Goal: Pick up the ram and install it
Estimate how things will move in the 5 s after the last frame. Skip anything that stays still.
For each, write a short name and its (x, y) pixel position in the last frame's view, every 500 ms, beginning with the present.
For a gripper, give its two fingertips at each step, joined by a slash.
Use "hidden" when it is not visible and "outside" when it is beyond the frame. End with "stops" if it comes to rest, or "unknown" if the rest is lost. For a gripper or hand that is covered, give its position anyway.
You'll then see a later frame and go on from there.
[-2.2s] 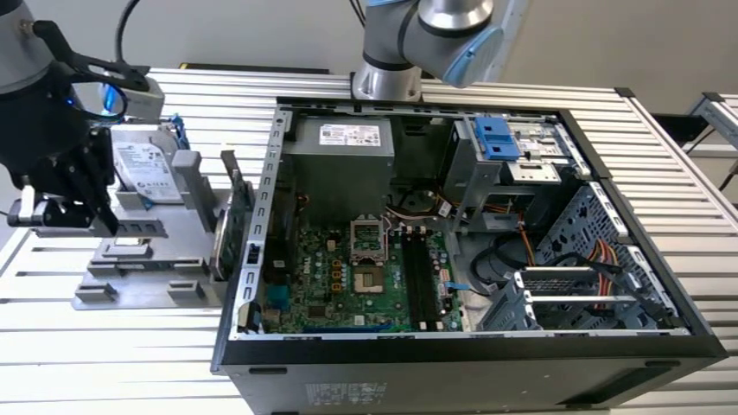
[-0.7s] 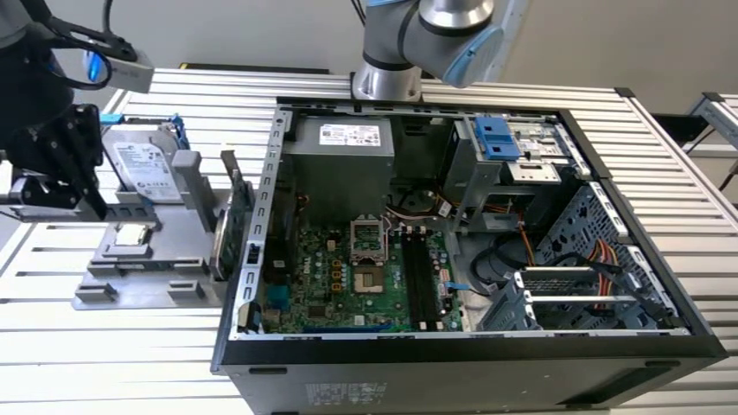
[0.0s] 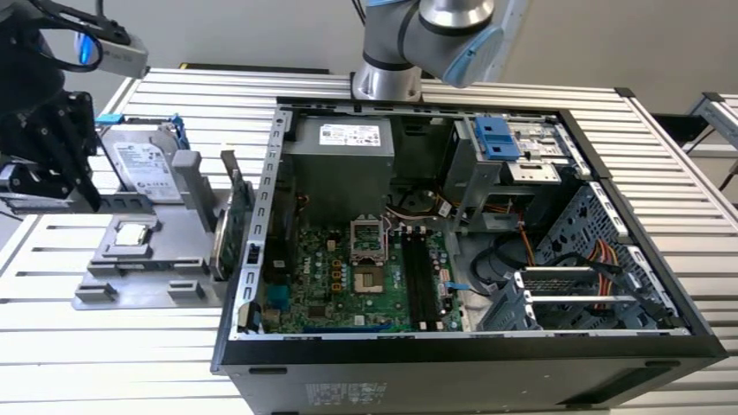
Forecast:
RAM stick: (78, 204) (74, 197) (72, 192) (72, 191) (72, 190) (76, 188) (82, 187) (88, 186) (93, 184) (101, 183) (110, 183)
gripper: (90, 206)/(90, 206) (84, 199)/(84, 199) (79, 192)/(79, 192) (78, 191)/(78, 191) (81, 190)/(81, 190) (87, 190)/(87, 190) (92, 187)/(92, 187) (98, 186)/(98, 186) (106, 185)/(106, 185) (113, 185)/(113, 185) (123, 185)/(123, 185)

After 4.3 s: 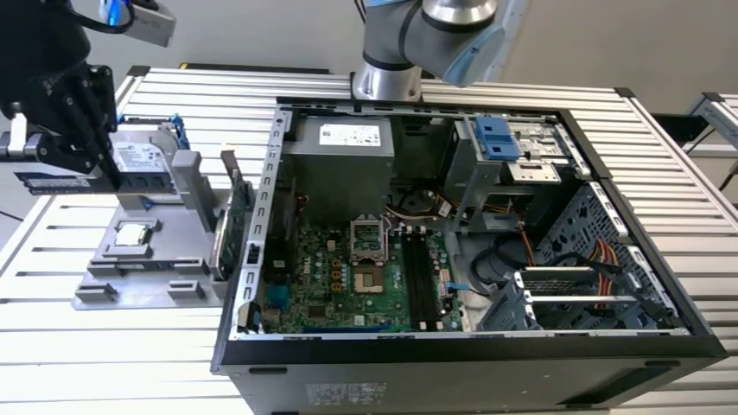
RAM stick: (97, 183) (106, 183) (115, 183) (124, 183) (134, 182) (143, 182) (152, 182) (161, 181) (170, 181) (179, 181) (188, 180)
gripper: (110, 185)/(110, 185) (119, 185)/(119, 185) (129, 185)/(129, 185) (138, 184)/(138, 184) (147, 184)/(147, 184) (157, 184)/(157, 184) (166, 183)/(166, 183) (175, 183)/(175, 183) (183, 182)/(183, 182) (191, 182)/(191, 182) (200, 181)/(200, 181)

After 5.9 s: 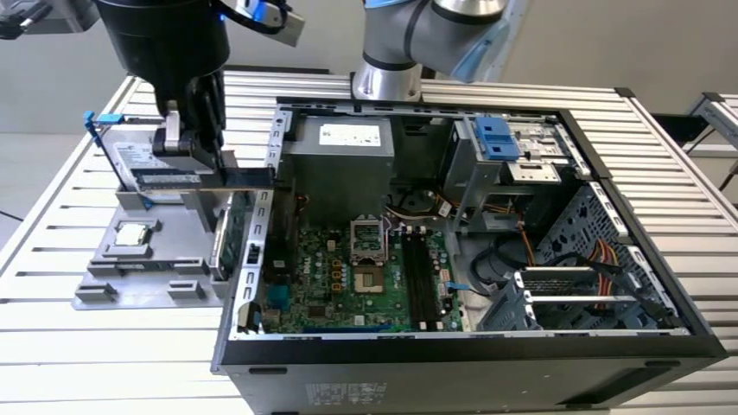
RAM stick: (204, 180) (214, 180) (224, 180) (234, 179) (245, 179) (255, 179) (264, 179) (273, 178) (282, 178) (290, 178) (299, 178)
gripper: (217, 181)/(217, 181) (228, 181)/(228, 181) (237, 181)/(237, 181) (248, 181)/(248, 181) (258, 181)/(258, 181) (266, 180)/(266, 180) (275, 180)/(275, 180) (284, 180)/(284, 180) (293, 180)/(293, 180) (302, 180)/(302, 180) (308, 179)/(308, 179)

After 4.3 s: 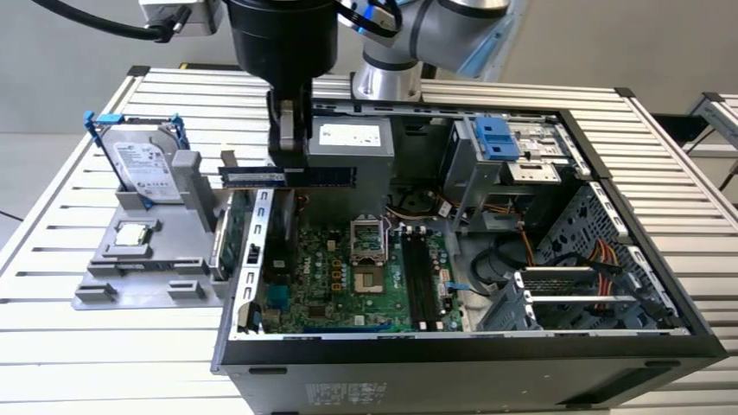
RAM stick: (287, 178) (295, 178) (302, 178) (307, 178) (312, 177) (317, 176) (318, 176) (321, 176) (327, 176) (338, 176) (351, 176)
gripper: (298, 180)/(298, 180) (306, 179)/(306, 179) (311, 179)/(311, 179) (317, 179)/(317, 179) (322, 179)/(322, 179) (327, 179)/(327, 179) (327, 179)/(327, 179) (329, 179)/(329, 179) (338, 179)/(338, 179) (349, 179)/(349, 179) (361, 180)/(361, 180)

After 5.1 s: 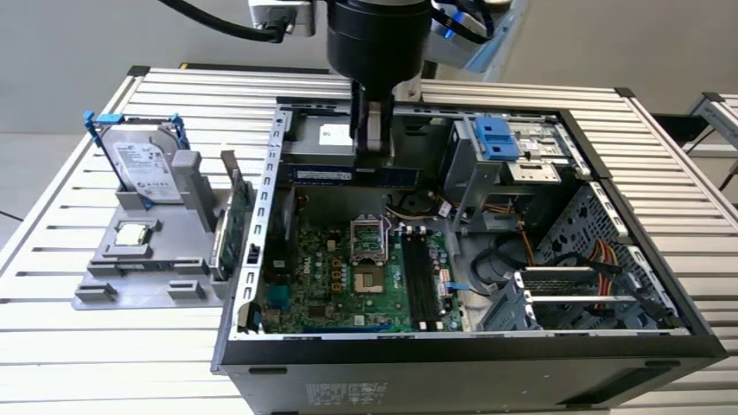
RAM stick: (354, 176) (368, 176) (383, 176) (398, 176) (412, 178) (426, 178) (440, 178) (453, 179) (471, 179) (487, 179) (488, 179)
gripper: (364, 180)/(364, 180) (378, 180)/(378, 180) (393, 180)/(393, 180) (407, 180)/(407, 180) (420, 181)/(420, 181) (434, 181)/(434, 181) (448, 181)/(448, 181) (461, 181)/(461, 181) (486, 181)/(486, 181) (496, 181)/(496, 181) (497, 181)/(497, 181)

